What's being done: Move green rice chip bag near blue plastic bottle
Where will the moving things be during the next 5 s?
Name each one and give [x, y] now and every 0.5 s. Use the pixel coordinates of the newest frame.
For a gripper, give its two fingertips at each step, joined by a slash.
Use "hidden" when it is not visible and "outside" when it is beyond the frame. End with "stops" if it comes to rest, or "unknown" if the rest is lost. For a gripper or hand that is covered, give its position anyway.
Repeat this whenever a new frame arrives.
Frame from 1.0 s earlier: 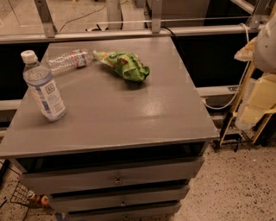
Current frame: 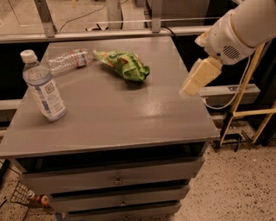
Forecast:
robot gripper: [185, 95]/[182, 90] [179, 93]/[176, 88] [174, 90]/[171, 86] [163, 89]/[160, 84] [141, 89]/[139, 84] [124, 89]/[125, 80] [112, 85]/[114, 76] [106, 86]/[109, 73] [107, 85]/[112, 70] [112, 78]/[114, 71] [117, 73]/[118, 69]

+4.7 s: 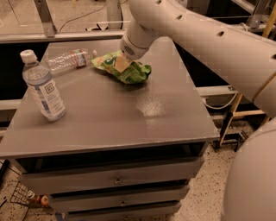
green rice chip bag: [124, 68] [124, 68] [120, 70] [113, 74] [104, 79] [94, 92] [90, 98] stops
blue-labelled plastic bottle: [44, 88] [44, 88] [44, 88] [44, 88] [44, 88] [38, 91] [32, 95] stops
robot gripper: [113, 76]/[115, 71] [118, 72]/[119, 69] [116, 73]/[116, 70] [109, 77]/[109, 73] [100, 82]/[101, 79] [91, 95]/[93, 91] [88, 102]/[88, 99] [86, 106]/[88, 98] [85, 110]/[88, 97] [86, 114]/[89, 97] [90, 117]/[93, 98]

